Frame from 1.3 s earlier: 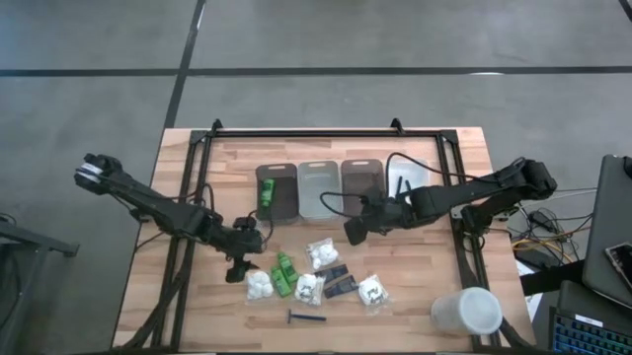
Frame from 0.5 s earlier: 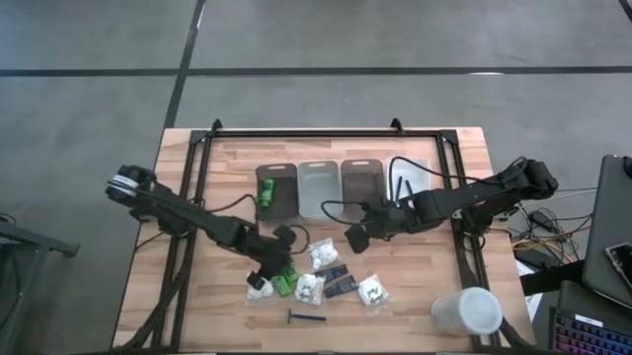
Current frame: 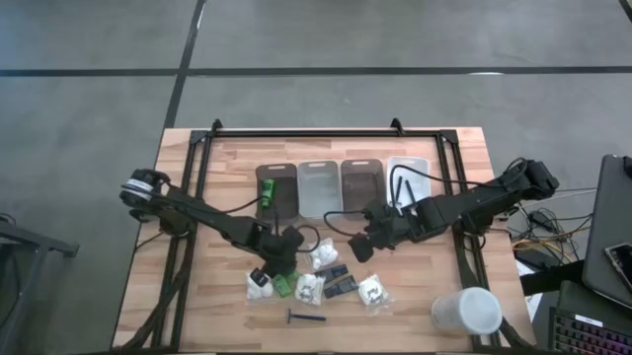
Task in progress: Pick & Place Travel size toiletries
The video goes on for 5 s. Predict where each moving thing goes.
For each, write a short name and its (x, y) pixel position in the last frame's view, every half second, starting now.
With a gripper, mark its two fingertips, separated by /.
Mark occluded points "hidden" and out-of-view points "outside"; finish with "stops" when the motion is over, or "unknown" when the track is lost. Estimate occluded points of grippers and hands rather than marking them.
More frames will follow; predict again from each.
green tube: (287, 267) (284, 238) (281, 208) (278, 178) (286, 189) stops
robot's left gripper: (294, 263)/(286, 273) (290, 260)/(284, 268) (286, 237)/(282, 245) (272, 181)/(279, 183) (276, 189)/(286, 189) (285, 226)/(286, 237) (290, 280)/(289, 295) (297, 308)/(294, 323) (305, 314)/(302, 330) (302, 315)/(300, 325) (301, 318)/(301, 321)
robot's right gripper: (349, 243)/(364, 231) (352, 244)/(365, 234) (352, 239)/(364, 229) (351, 230)/(363, 223) (350, 231)/(364, 223) (350, 238)/(365, 227) (356, 259)/(369, 243) stops

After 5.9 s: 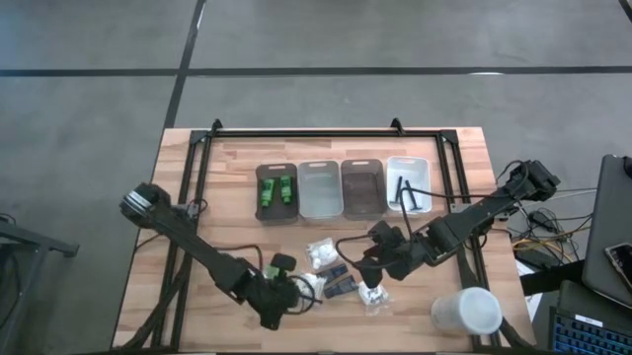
blue disposable razor: (306, 298) (312, 258) (317, 221) (315, 200) (316, 198) (317, 201) (317, 202) (318, 203) (318, 204) (320, 209) (330, 211)
robot's left gripper: (299, 293)/(298, 296) (302, 255)/(303, 257) (312, 223)/(312, 223) (312, 204)/(311, 204) (311, 204)/(311, 205) (312, 205)/(312, 206) (312, 208)/(311, 208) (311, 210)/(311, 210) (312, 210)/(311, 211) (313, 203)/(311, 205) (313, 204)/(311, 206)
robot's right gripper: (353, 266)/(363, 255) (350, 263)/(359, 251) (339, 235)/(349, 223) (319, 205)/(329, 197) (319, 196)/(327, 190) (320, 196)/(327, 191) (320, 195)/(325, 191) (321, 193)/(324, 190) (322, 193)/(322, 193) (325, 197)/(326, 197) (333, 200)/(334, 199)

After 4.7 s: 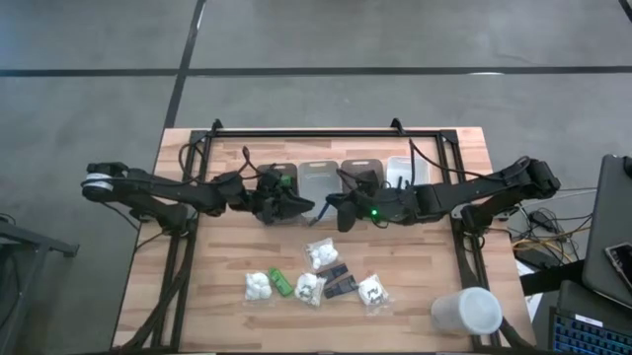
blue disposable razor: (323, 209) (335, 211) (354, 208) (378, 199) (400, 191) (409, 186) (409, 190) (403, 189) (401, 185) (400, 184) hidden
robot's left gripper: (313, 203)/(311, 205) (314, 205)/(312, 207) (313, 209)/(312, 212) (313, 211)/(312, 214) (313, 211)/(312, 214) (313, 213)/(312, 217) (313, 211)/(313, 214) (313, 208)/(313, 211) (306, 218)/(308, 222) (295, 243)/(296, 249) (283, 264)/(282, 271)
robot's right gripper: (328, 198)/(329, 197) (336, 200)/(338, 199) (354, 195)/(356, 194) (385, 182)/(386, 182) (406, 174)/(408, 174) (410, 172)/(412, 172) (413, 180)/(416, 180) (408, 180)/(417, 180) (401, 187)/(415, 186) (397, 192)/(413, 190) (392, 197)/(411, 194)

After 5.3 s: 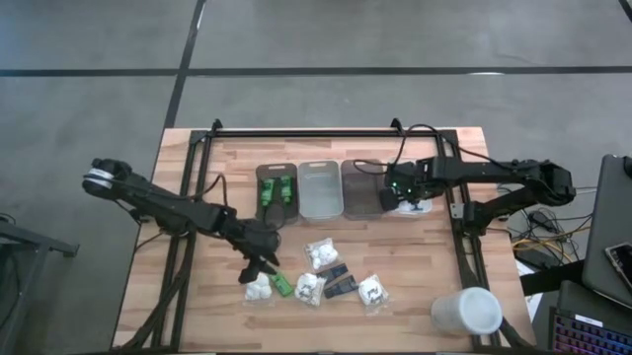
green tube: (280, 282) (280, 282) (280, 282) (280, 282) (280, 282) (284, 269) (289, 234) (285, 184) (282, 192) (278, 201) (276, 204)
robot's left gripper: (279, 267)/(276, 275) (276, 278)/(273, 287) (280, 283)/(277, 292) (288, 275)/(282, 292) (285, 277)/(278, 292) (282, 271)/(280, 279) (291, 234)/(295, 240) (286, 186)/(292, 189) (273, 186)/(281, 187) (275, 186)/(286, 186) (288, 197)/(295, 203)
robot's right gripper: (390, 203)/(410, 198) (389, 208)/(406, 202) (390, 212)/(404, 206) (392, 216)/(403, 210) (392, 216)/(403, 207) (394, 217)/(407, 208) (393, 216)/(407, 206) (391, 215)/(407, 204) (392, 214)/(407, 205) (393, 213)/(406, 206) (387, 216)/(398, 210)

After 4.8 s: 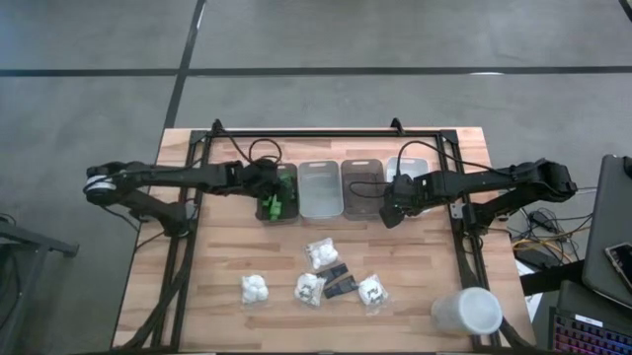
robot's left gripper: (283, 190)/(292, 192) (287, 202)/(293, 209) (287, 210)/(293, 218) (284, 215)/(290, 224) stops
robot's right gripper: (393, 213)/(405, 206) (369, 227)/(378, 220) (361, 256)/(364, 244) (352, 278)/(354, 267) (349, 279)/(348, 273) (348, 277)/(347, 275) (347, 280)/(342, 267) (347, 279)/(340, 263) (345, 281)/(339, 266) (347, 279)/(341, 266) (344, 276)/(338, 263)

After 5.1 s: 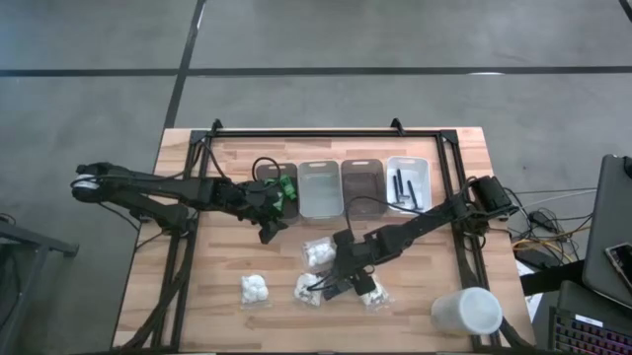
dark navy tube: (332, 273) (331, 274) (325, 273) (326, 260) (347, 218) (363, 192) stops
marked bag of cotton balls: (309, 289) (308, 289) (301, 290) stops
robot's right gripper: (342, 276)/(337, 263) (344, 273)/(341, 265) (339, 273)/(337, 266) (341, 267)/(341, 260) (364, 200)/(370, 197) (362, 202)/(373, 199) (343, 204)/(354, 192) (332, 231)/(338, 210) (338, 283)/(335, 266) (334, 300)/(331, 285) (335, 305)/(328, 281)

